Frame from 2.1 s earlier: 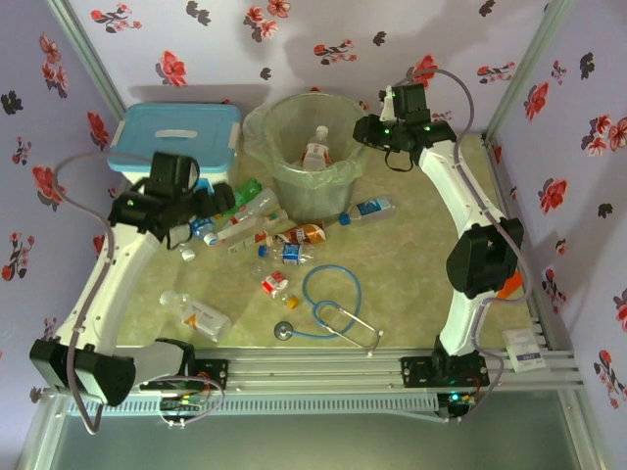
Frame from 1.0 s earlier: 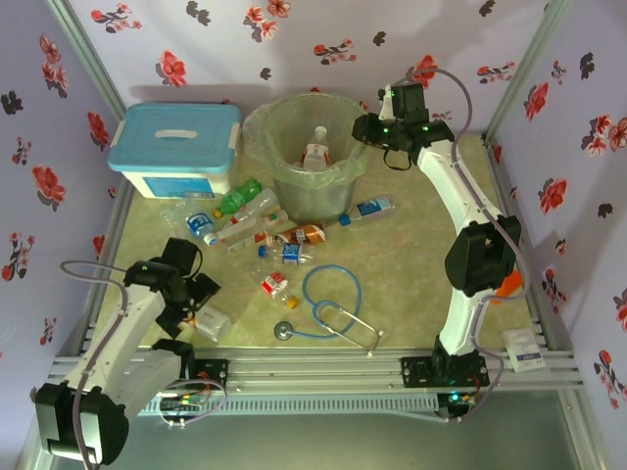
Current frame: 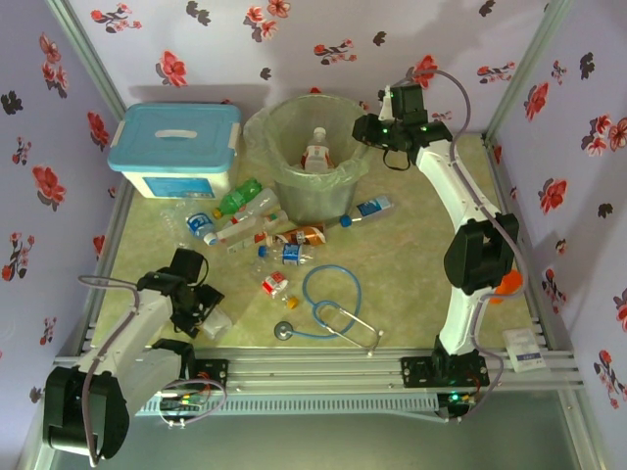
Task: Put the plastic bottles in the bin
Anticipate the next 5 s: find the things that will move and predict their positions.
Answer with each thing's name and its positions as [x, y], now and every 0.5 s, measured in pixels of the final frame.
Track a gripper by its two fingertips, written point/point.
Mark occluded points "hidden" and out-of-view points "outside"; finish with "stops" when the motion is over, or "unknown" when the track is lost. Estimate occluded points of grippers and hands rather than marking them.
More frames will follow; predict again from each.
clear bottle with white and yellow label: [200, 312] [200, 305] [199, 261] [207, 203] [250, 111] [286, 124] [289, 153] stops
robot's left gripper: [201, 326]/[216, 304] [200, 316]/[215, 296] [197, 306]/[211, 287] [193, 208]/[212, 193] [248, 112]/[271, 104] [273, 136]/[296, 133] [269, 137]/[301, 133] [289, 112]/[310, 116] [304, 160]/[313, 164] [308, 165]/[318, 169] [293, 121]/[324, 136]

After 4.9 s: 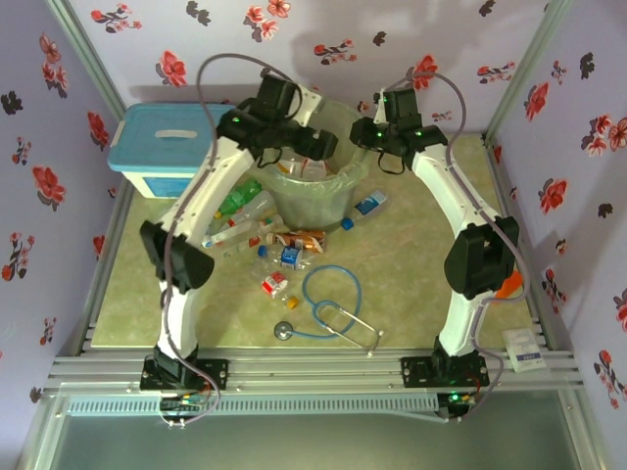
robot's left gripper: [303, 132]/[331, 144] [220, 173]/[249, 182] [215, 222]/[247, 229] [227, 225]/[256, 233] [231, 229]/[258, 236] [233, 229]/[256, 234] [225, 214]/[257, 220] [225, 235]/[256, 241] [232, 236]/[255, 241] [225, 226]/[248, 229] [213, 197]/[242, 201]

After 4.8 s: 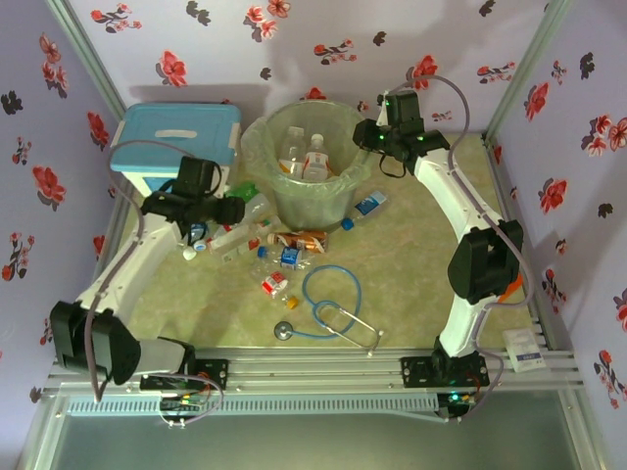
clear bottle with green neck band: [249, 240] [250, 241] [251, 241] [251, 240] [247, 242] [244, 244] [244, 245] [244, 247] [255, 197] [267, 147] [290, 119]
robot's left gripper: [219, 207]/[238, 209] [219, 229]/[252, 236] [227, 237]/[257, 245] [233, 239]/[255, 245] [226, 220]/[248, 224] [218, 231]/[251, 236] [228, 243]/[258, 249] [236, 245]/[256, 249] [227, 224]/[246, 228] [225, 164]/[245, 168] [291, 107]/[309, 109]

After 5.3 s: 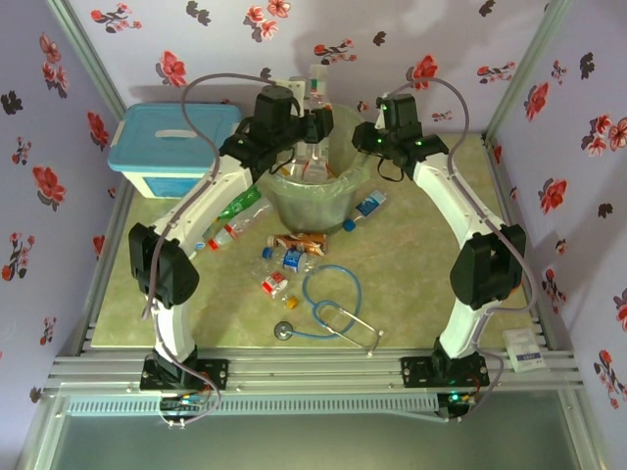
clear bottle with green neck band: [315, 122] [332, 158] [332, 160] [333, 160] [336, 160] [334, 160] [328, 161] stops
small bottle with blue cap and label: [366, 209] [366, 209] [366, 209] [368, 209] [370, 211] [370, 211] [369, 210] [369, 210] [369, 210] [377, 207] [390, 174]
robot's left gripper: [312, 115]/[328, 115] [313, 126]/[341, 128] [325, 127]/[332, 128] [336, 144]/[337, 144] [332, 143]/[345, 146] [307, 127]/[327, 132] [264, 143]/[292, 150] [261, 139]/[296, 147] [232, 121]/[271, 129] [233, 151]/[269, 160] [239, 153]/[275, 162]
robot's right gripper: [356, 136]/[363, 138] [356, 136]/[363, 138] [363, 129]/[371, 131] [364, 129]/[372, 130] [373, 128]/[384, 131] [415, 151]/[428, 161] [387, 168]/[407, 187] [371, 191]/[393, 210] [368, 199]/[386, 213] [373, 197]/[385, 206] [400, 162]/[413, 170]

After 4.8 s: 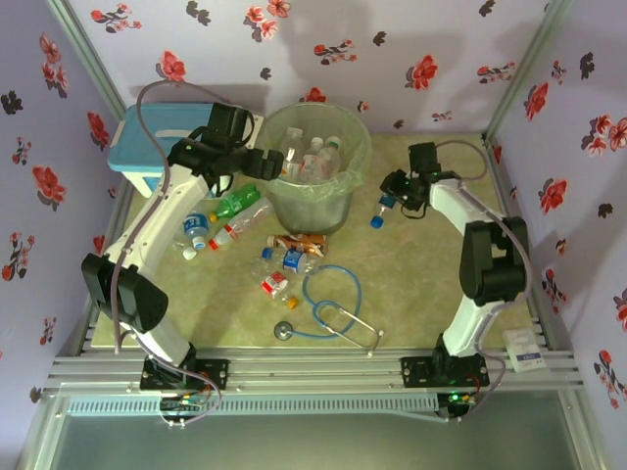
small bottle with blue cap and label: [386, 203] [395, 131] [355, 126] [333, 123] [336, 140] [338, 143] stops
robot's left gripper: [238, 153]/[274, 161] [241, 154]/[276, 162] [242, 154]/[278, 163] [243, 154]/[278, 163] [243, 153]/[278, 162] [242, 152]/[277, 161] [242, 153]/[277, 161] [243, 153]/[278, 162] [245, 154]/[280, 163] [249, 151]/[283, 160] [252, 153]/[286, 160]
robot's right gripper: [386, 189]/[398, 198] [390, 119]/[407, 123] [325, 125]/[342, 124] [323, 113]/[339, 111] [323, 133]/[349, 130] [336, 130]/[353, 127] [321, 142]/[335, 141] [332, 145]/[343, 144] [329, 143]/[338, 142] [323, 130]/[331, 129] [312, 137]/[320, 136]

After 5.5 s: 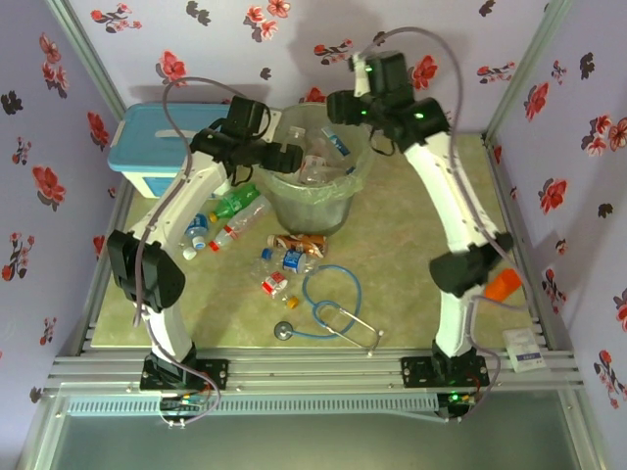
robot's left gripper: [263, 151]/[296, 158] [268, 130]/[303, 138] [213, 127]/[254, 132] [157, 234]/[188, 218] [209, 220]/[240, 217] [225, 214]/[255, 215] [236, 221]/[260, 222] [233, 206]/[253, 206] [231, 199]/[260, 201] [241, 209]/[265, 211] [247, 211]/[263, 213]
robot's right gripper: [333, 104]/[357, 101] [375, 134]/[401, 136] [367, 140]/[387, 144] [366, 141]/[380, 143] stops

